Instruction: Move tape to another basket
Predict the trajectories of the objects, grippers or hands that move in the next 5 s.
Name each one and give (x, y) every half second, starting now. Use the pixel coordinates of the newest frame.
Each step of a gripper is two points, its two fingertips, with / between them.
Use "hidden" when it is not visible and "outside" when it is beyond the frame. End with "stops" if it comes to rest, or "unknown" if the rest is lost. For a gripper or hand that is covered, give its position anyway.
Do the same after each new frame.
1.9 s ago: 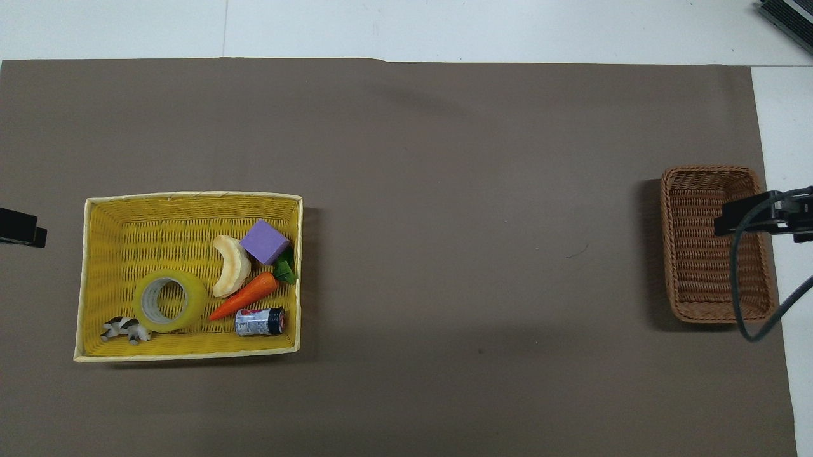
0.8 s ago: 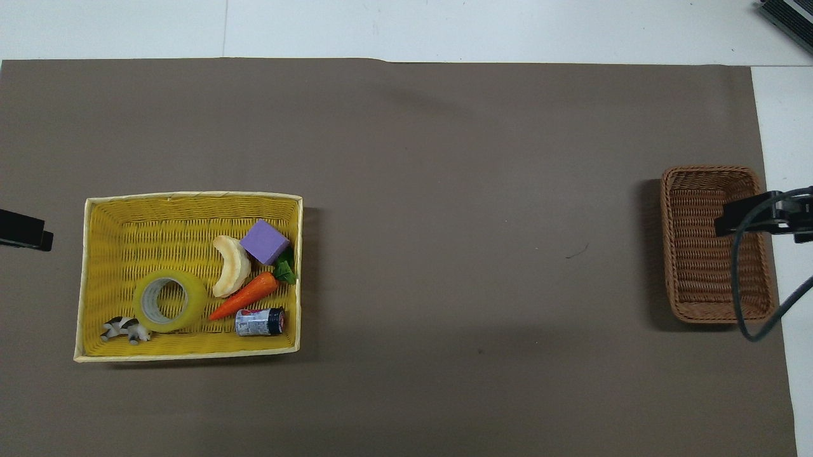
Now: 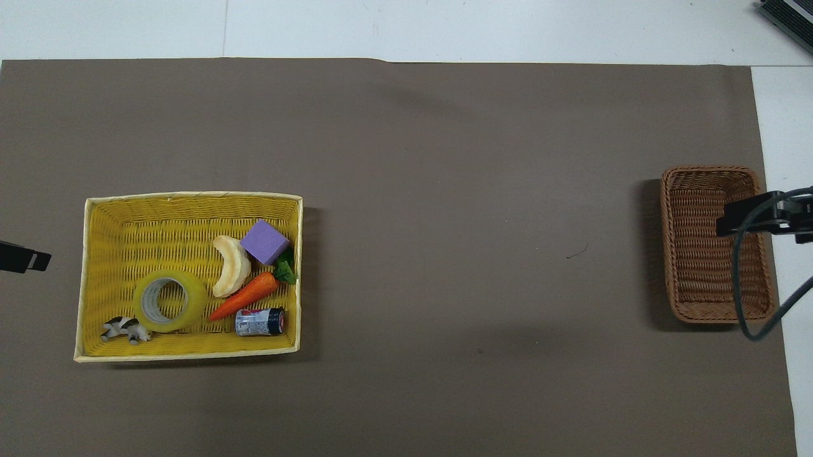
yellow tape roll: (170, 301) (170, 301) (170, 301) (169, 299) (159, 288) (125, 256) (113, 228) (225, 226) (333, 249) (384, 256) (422, 256)
robot's left gripper: (41, 260)/outside (91, 262)/(39, 248) (130, 279)/(84, 267) (152, 290)/(133, 285) (138, 282)/(128, 280) (100, 256)/(87, 256) (83, 235)/(69, 239) (198, 234)/(184, 239) (304, 260)/(289, 267) (385, 267)/(370, 273) (423, 266)/(408, 272)
robot's right gripper: (796, 233)/(722, 227) (797, 233)/(723, 227) (798, 234)/(724, 227) (797, 235)/(723, 228) (798, 235)/(724, 229) (772, 242)/(704, 235) (673, 239)/(612, 238) (587, 235)/(532, 224) (508, 245)/(465, 226) (486, 268)/(444, 257) (488, 273)/(452, 269)

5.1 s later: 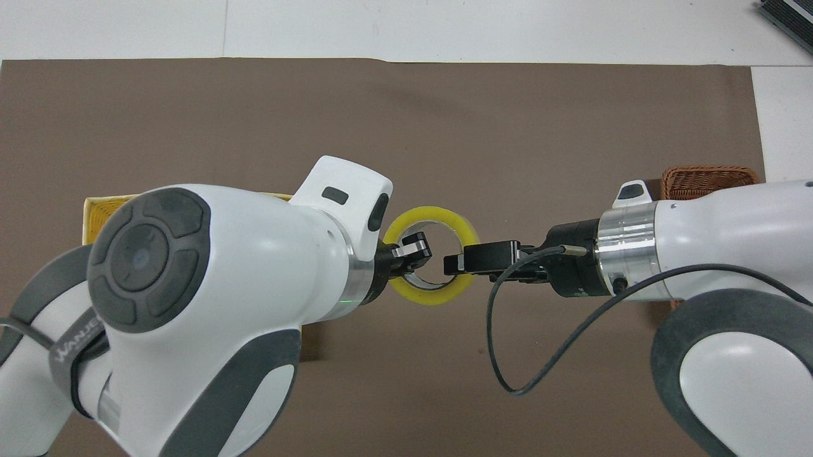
yellow tape roll: (431, 255) (469, 260) (573, 253) (691, 253) (739, 249) (733, 248) (732, 249) (720, 251) stops
robot's left gripper: (425, 266)/(410, 272) (437, 258)/(373, 282) (298, 223)/(235, 250) (135, 191)/(69, 201) (85, 228)/(9, 227) (81, 222)/(6, 217) stops
robot's right gripper: (482, 272)/(454, 270) (479, 267)/(477, 266) (566, 258)/(565, 258) (724, 260)/(722, 260) (743, 255)/(742, 254) (735, 250)/(734, 250) (735, 252)/(731, 251) (738, 249)/(719, 245) (788, 214)/(755, 213) (811, 178)/(762, 182) (770, 184)/(711, 179)

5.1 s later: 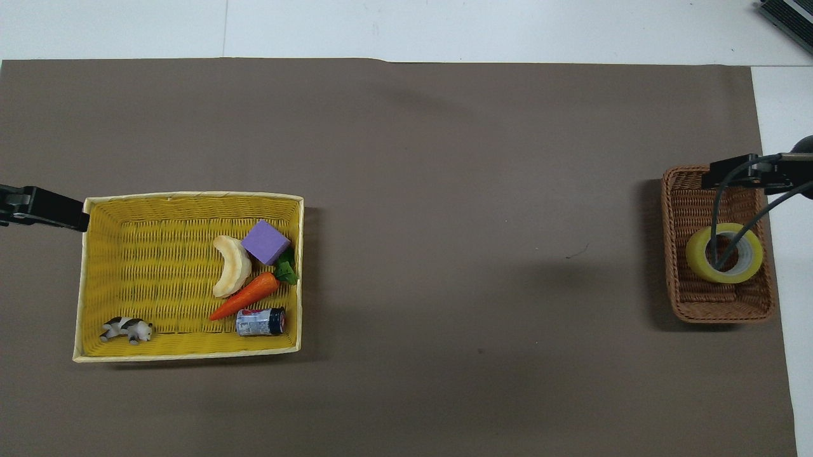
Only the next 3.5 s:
robot's right gripper: (765, 186)/(706, 181) (721, 204)/(659, 197) (774, 222)/(705, 212) (793, 243)/(721, 232) (808, 242)/(735, 230) (803, 245)/(730, 235) stops

